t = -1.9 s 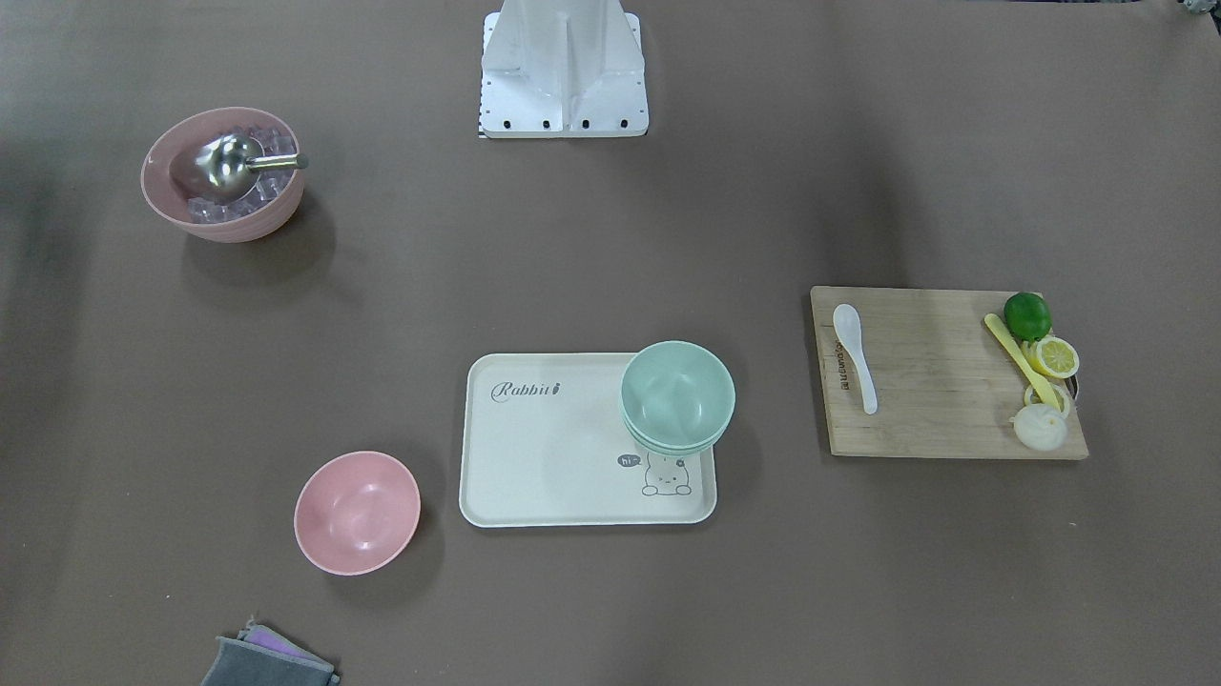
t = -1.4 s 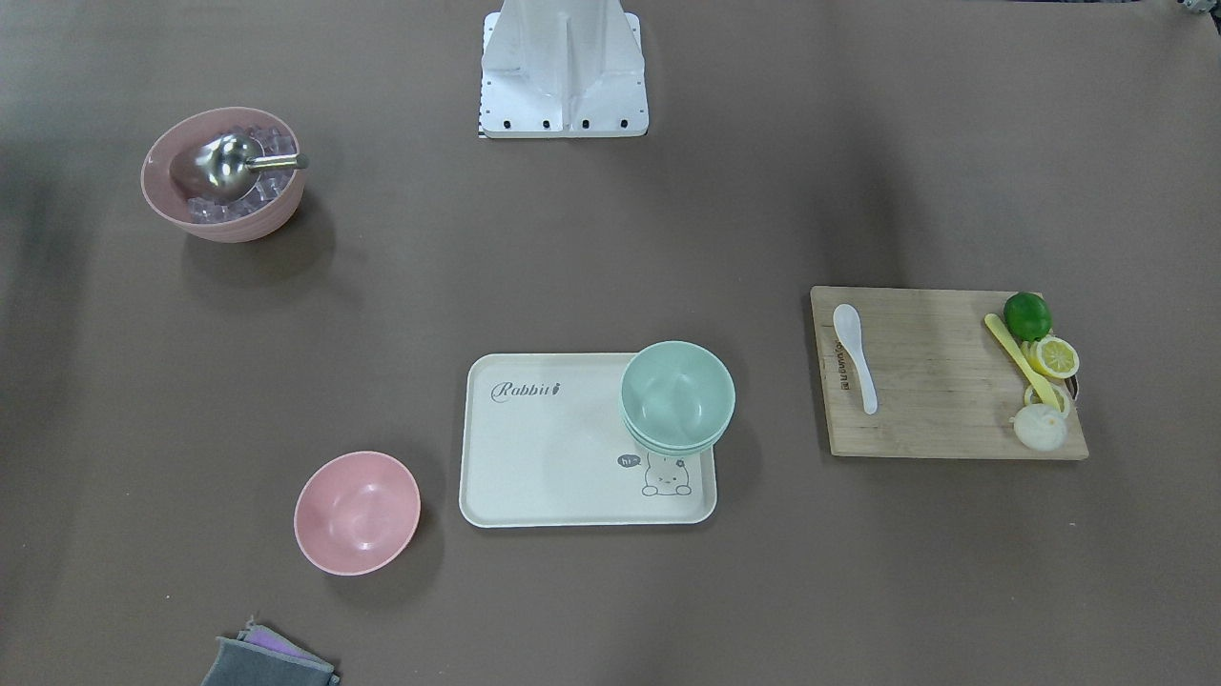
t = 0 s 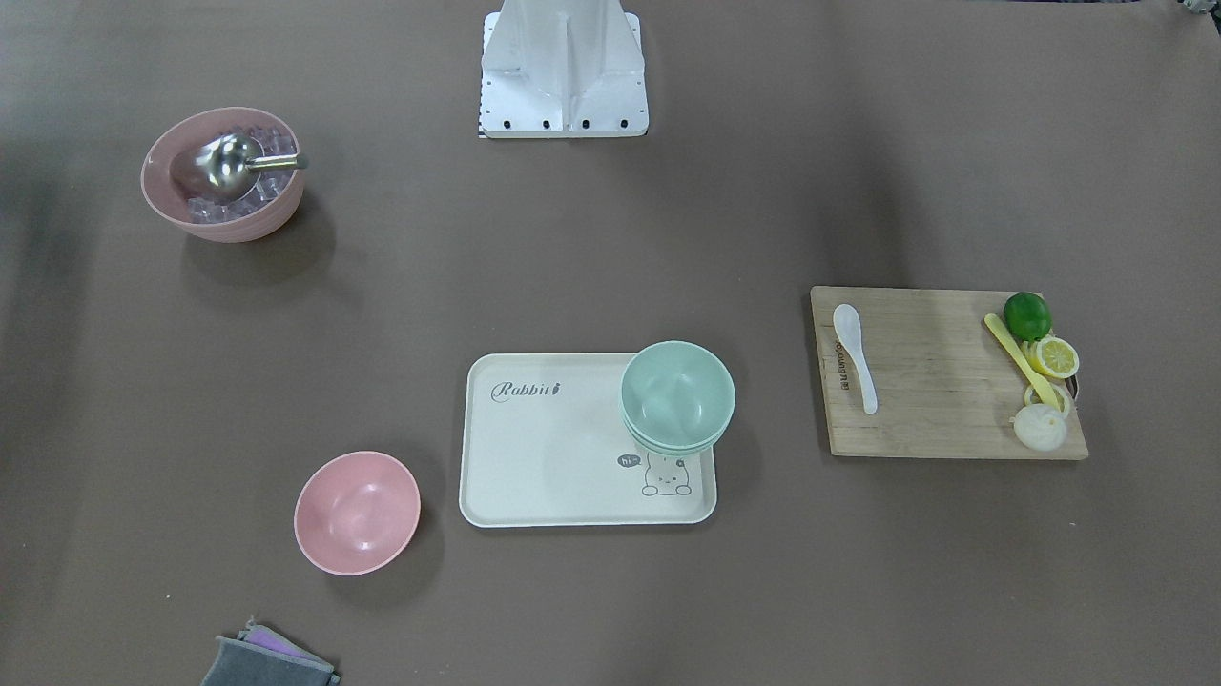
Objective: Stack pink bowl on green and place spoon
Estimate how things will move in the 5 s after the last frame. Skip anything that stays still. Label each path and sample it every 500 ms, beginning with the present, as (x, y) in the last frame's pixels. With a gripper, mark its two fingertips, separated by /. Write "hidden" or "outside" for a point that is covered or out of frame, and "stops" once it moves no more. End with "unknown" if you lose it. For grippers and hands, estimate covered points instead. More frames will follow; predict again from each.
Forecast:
robot's left gripper: outside outside outside outside outside outside outside outside outside outside outside/(1199, 316)
robot's right gripper: outside outside outside outside outside outside outside (24, 421)/outside (190, 482)/(120, 475) (283, 486)/(213, 479) (337, 493)/(267, 487)

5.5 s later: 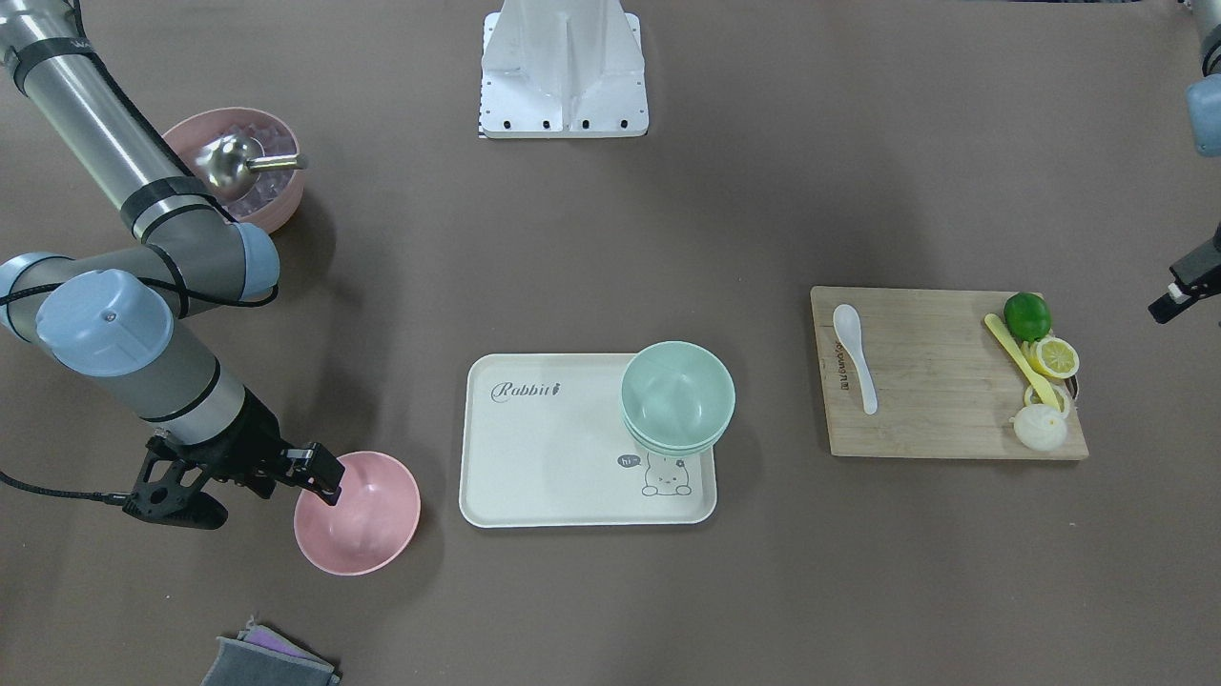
small pink bowl: (357, 513) (356, 511) (355, 510) (355, 508) (356, 505) (359, 502) (365, 498) (371, 495) (378, 492) (385, 489) (398, 484)
robot's left gripper: outside/(1156, 319) (1185, 332)/(1122, 319) (1115, 332)/(1056, 328) (1010, 339)/(950, 345) (930, 337)/(864, 348) (890, 347)/(826, 355) (883, 363)/(822, 368) (880, 370)/(829, 374) stops
robot's right gripper: (337, 499)/(274, 493) (319, 499)/(306, 498) (313, 503)/(310, 503) (311, 504)/(309, 503) (309, 500)/(306, 500) (314, 497)/(311, 497) (321, 494)/(318, 493) (323, 493)/(320, 493) (323, 493)/(320, 492) (333, 489)/(330, 488) (351, 484)/(348, 483)

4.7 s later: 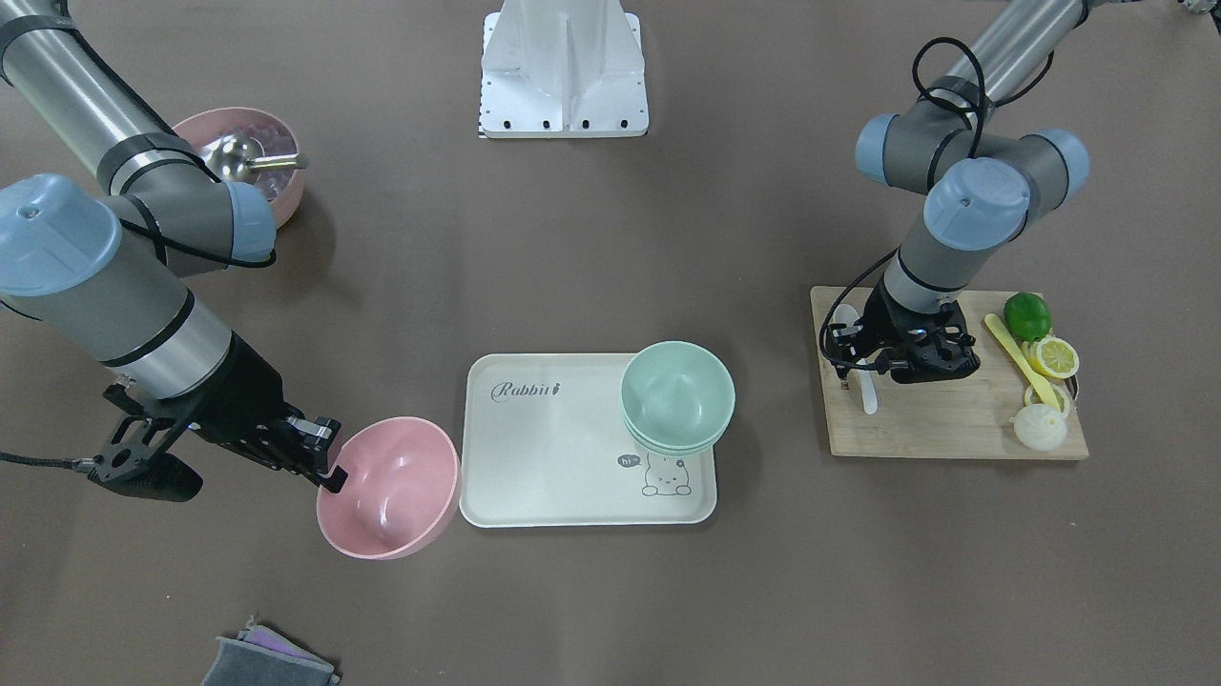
small pink bowl: (387, 488) (403, 483) (438, 465) (475, 446) (522, 426) (614, 398) (655, 393) (680, 389) stops
white spoon: (855, 353) (855, 353) (855, 351) (856, 349) (860, 347) (880, 345) (888, 344) (894, 344) stops
robot's left gripper: (875, 372)/(838, 375) (875, 373)/(840, 376) (869, 374)/(845, 376) (859, 372)/(848, 373) (867, 368)/(855, 368) (886, 367)/(874, 368) (895, 366)/(884, 367) stops
robot's right gripper: (340, 487)/(337, 487) (354, 483)/(351, 483) (360, 479)/(358, 479) (377, 468)/(374, 468) (471, 434)/(468, 434) (566, 409)/(563, 410) (621, 400)/(618, 401) (633, 397)/(630, 397) (636, 391)/(633, 391) stops

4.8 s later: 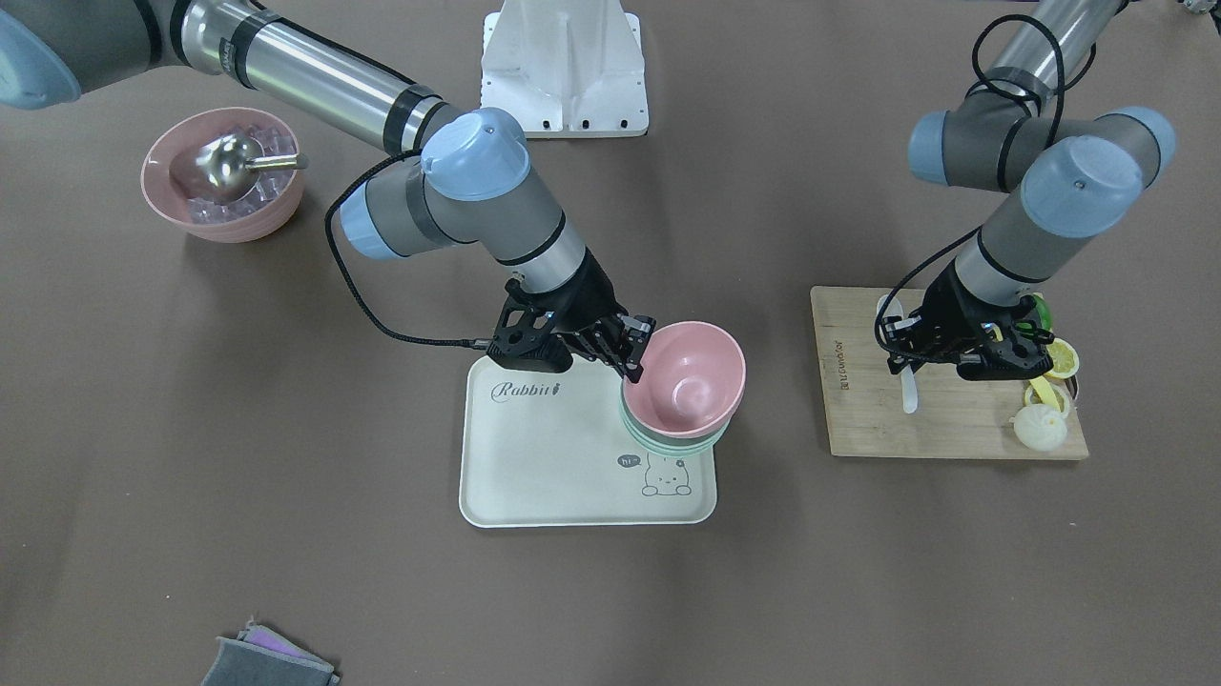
white spoon: (899, 349) (899, 349) (899, 349) (875, 351) (831, 356) (784, 361) (706, 378) (676, 398) (673, 409) (675, 414) (677, 419)
robot's left gripper: (903, 371)/(891, 371) (903, 371)/(891, 371) (903, 371)/(891, 371) (902, 371)/(891, 371) (878, 377)/(866, 377) (789, 385)/(776, 383) (700, 400)/(687, 396) (675, 410)/(661, 406) (687, 420)/(650, 410) (798, 421)/(726, 405) (1025, 414)/(952, 406)
robot's right gripper: (640, 381)/(637, 381) (634, 381)/(631, 381) (634, 380)/(631, 380) (640, 383)/(613, 382) (662, 371)/(596, 372) (634, 384)/(566, 383) (599, 396)/(532, 394) (597, 398)/(530, 396) (578, 392)/(512, 391) (436, 388)/(374, 390) (161, 394)/(101, 400)

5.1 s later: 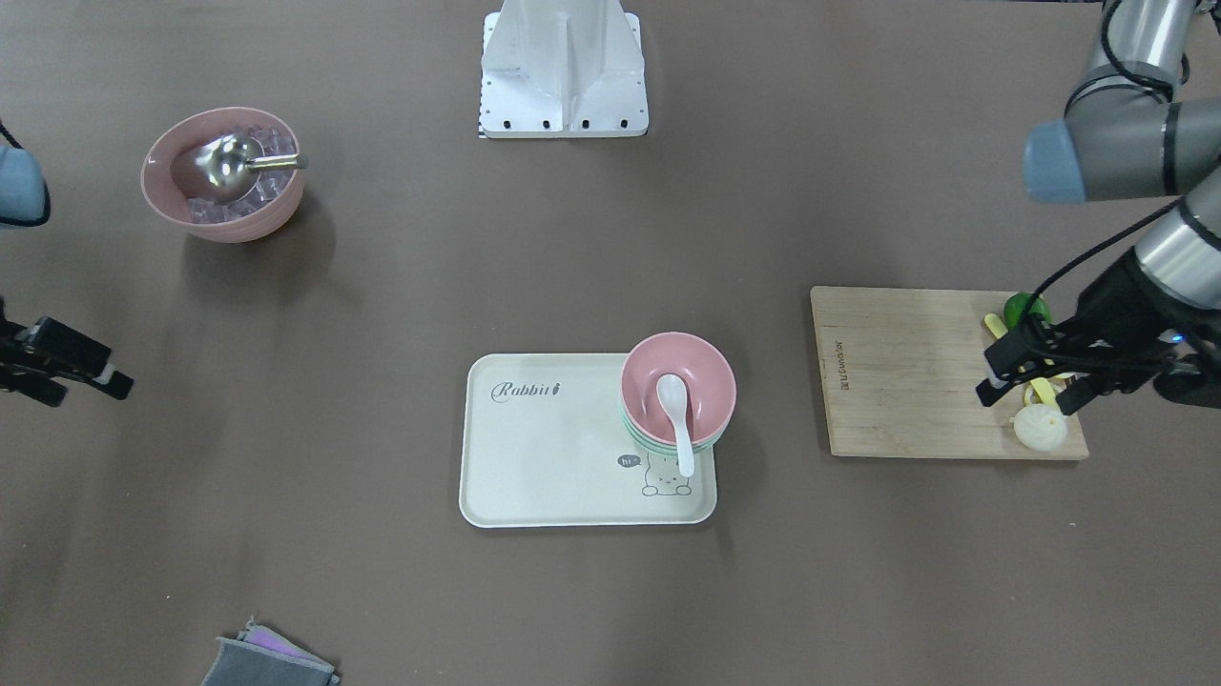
robot's left gripper: (1053, 412)/(979, 402) (1207, 384)/(1128, 375) outside/(1187, 345) outside outside outside stops
robot's right gripper: (132, 392)/(71, 399) outside outside outside outside stops

